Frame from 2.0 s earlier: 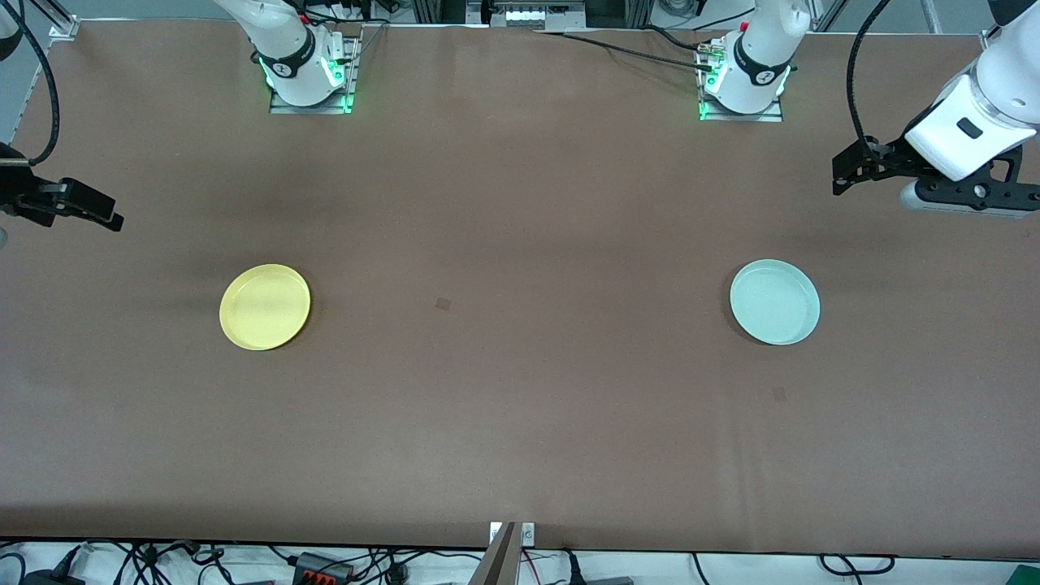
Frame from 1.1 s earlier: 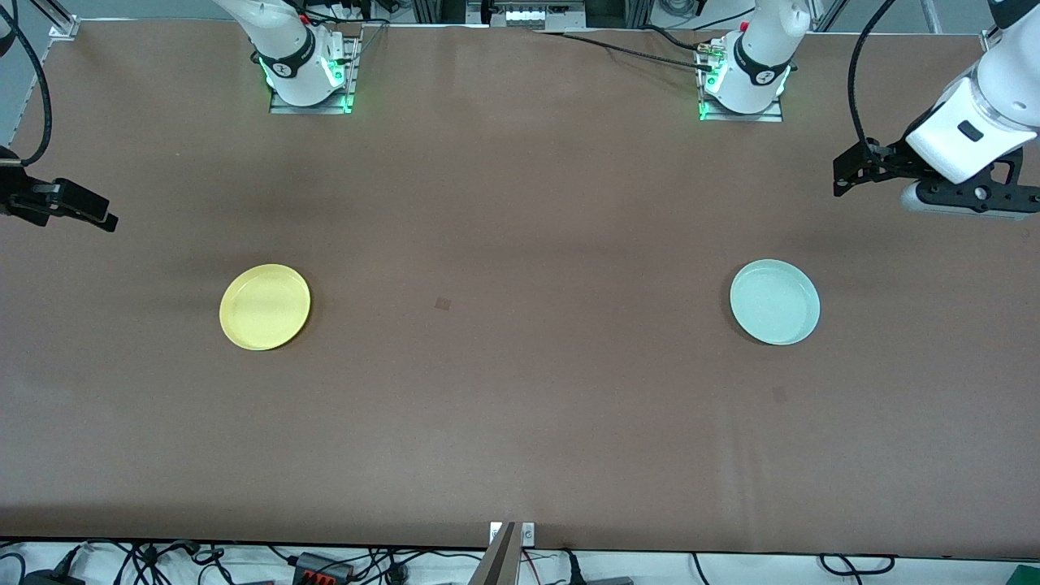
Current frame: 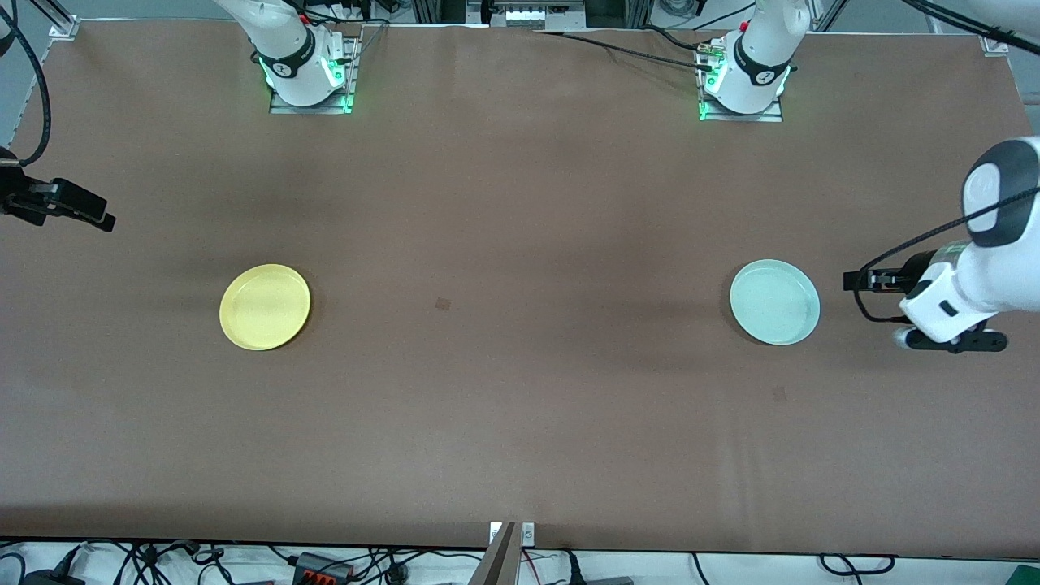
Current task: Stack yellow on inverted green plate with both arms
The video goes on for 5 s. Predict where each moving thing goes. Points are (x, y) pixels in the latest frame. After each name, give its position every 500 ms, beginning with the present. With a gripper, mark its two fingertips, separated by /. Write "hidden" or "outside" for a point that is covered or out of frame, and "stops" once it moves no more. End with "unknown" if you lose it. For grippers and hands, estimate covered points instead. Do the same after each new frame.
pale green plate: (775, 302) (775, 302) (775, 302) (775, 302) (775, 302) (783, 319) (776, 315) (742, 304) (696, 299) (671, 297) (662, 298)
robot's left gripper: (846, 284)/(901, 285) (815, 284)/(862, 288) (811, 298)/(854, 310) (800, 299)/(837, 309) (805, 304)/(815, 306) (825, 324)/(827, 325) (847, 330)/(849, 330) (770, 294)/(772, 294) (717, 272)/(719, 271) (696, 269)/(698, 269) (686, 267)/(687, 266)
robot's right gripper: (46, 220)/(109, 225) (52, 220)/(115, 226) (66, 225)/(126, 230) (82, 237)/(141, 242) (83, 238)/(141, 243) (88, 243)/(145, 248) (134, 275)/(185, 280) (179, 297)/(223, 303) (199, 299)/(235, 304) (211, 298)/(224, 300) (218, 298)/(219, 299)

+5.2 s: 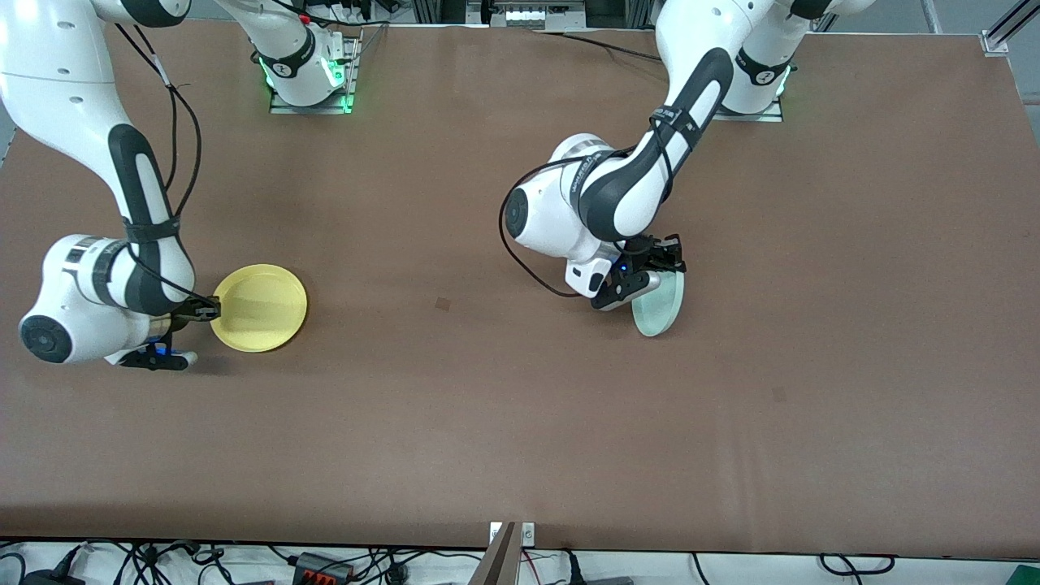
yellow plate: (258, 309) (232, 307) (291, 302) (289, 303) (287, 304) (287, 306) (292, 306) (342, 298) (434, 278) (508, 281) (539, 282)
pale green plate: (658, 299) (639, 294) (636, 289) (611, 287) (586, 285) (581, 288) stops
robot's left gripper: (682, 268)/(683, 267) (661, 262)/(662, 261) (658, 256)/(659, 255) (618, 269)/(642, 255) (551, 260)/(590, 249) (516, 252)/(557, 245) (554, 276)/(602, 271) (658, 295)/(715, 293) (756, 297)/(820, 296) (816, 254)/(880, 260) (858, 214)/(926, 220)
robot's right gripper: (212, 300)/(214, 300) (174, 301)/(175, 301) (235, 305)/(236, 305) (238, 305)/(239, 305) (230, 306)/(231, 305) (226, 309)/(228, 309) (229, 310)/(231, 310) (279, 300)/(280, 299) (386, 271)/(387, 271) (460, 269)/(461, 269) (514, 271)/(515, 271)

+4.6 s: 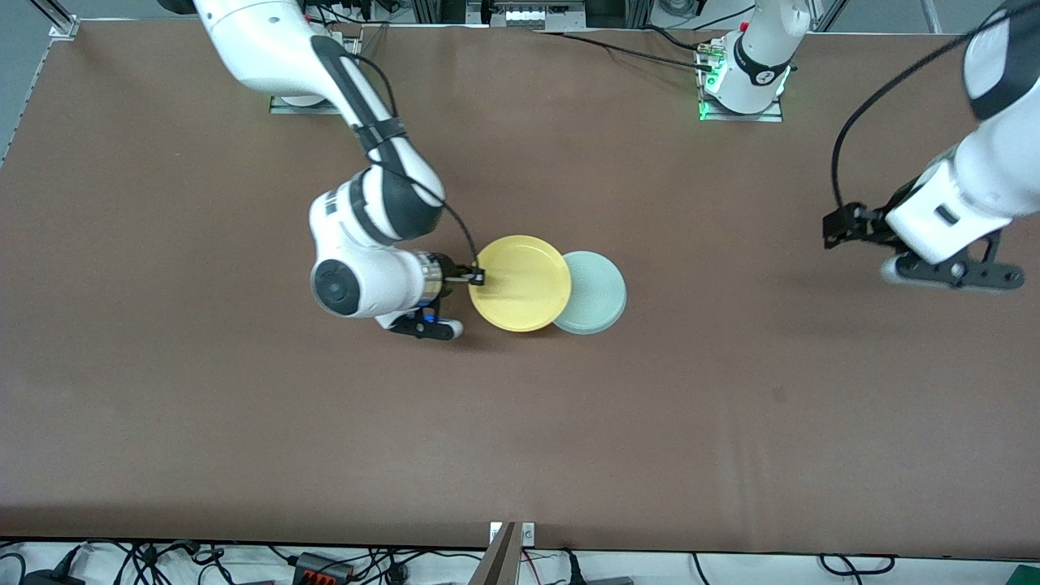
yellow plate: (520, 283) (543, 282) (566, 282) (585, 281) stops
robot's left gripper: (827, 243)/(892, 250) (859, 220)/(926, 225) (854, 213)/(920, 218) stops
robot's right gripper: (471, 271)/(472, 271) (517, 273)/(518, 273) (536, 269)/(537, 269) (542, 265)/(543, 266) (541, 267)/(542, 267) (537, 269)/(545, 270) (507, 277)/(546, 284) (376, 279)/(428, 286) (246, 292)/(304, 305) (125, 286)/(184, 300) (11, 256)/(77, 264)

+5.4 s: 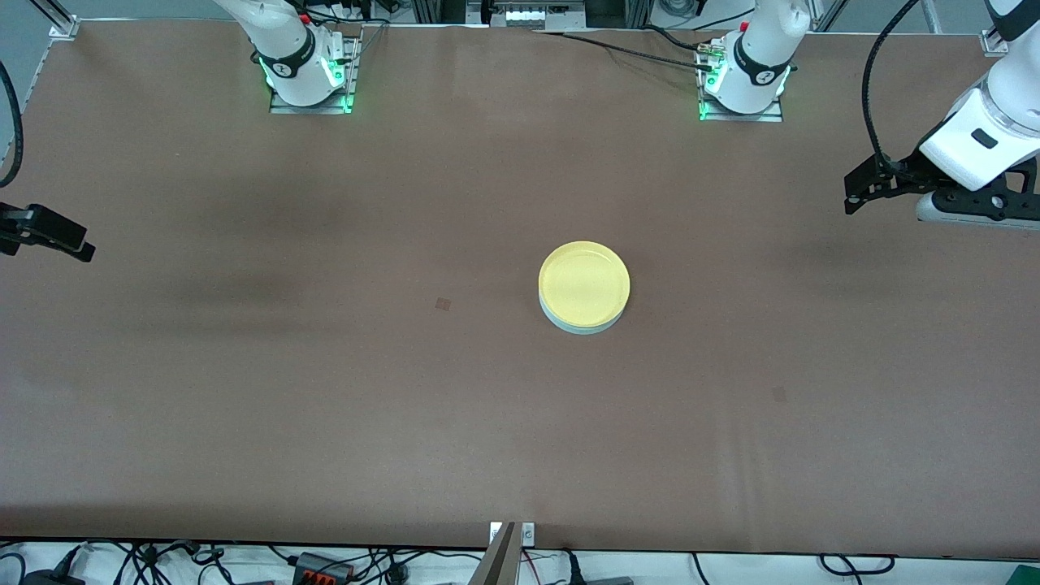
robot's right gripper: (20, 249)/(89, 255) (48, 231)/(112, 236) (46, 228)/(111, 232) (51, 229)/(117, 232) (61, 230)/(127, 231) (58, 224)/(124, 227) (50, 217)/(117, 219) stops

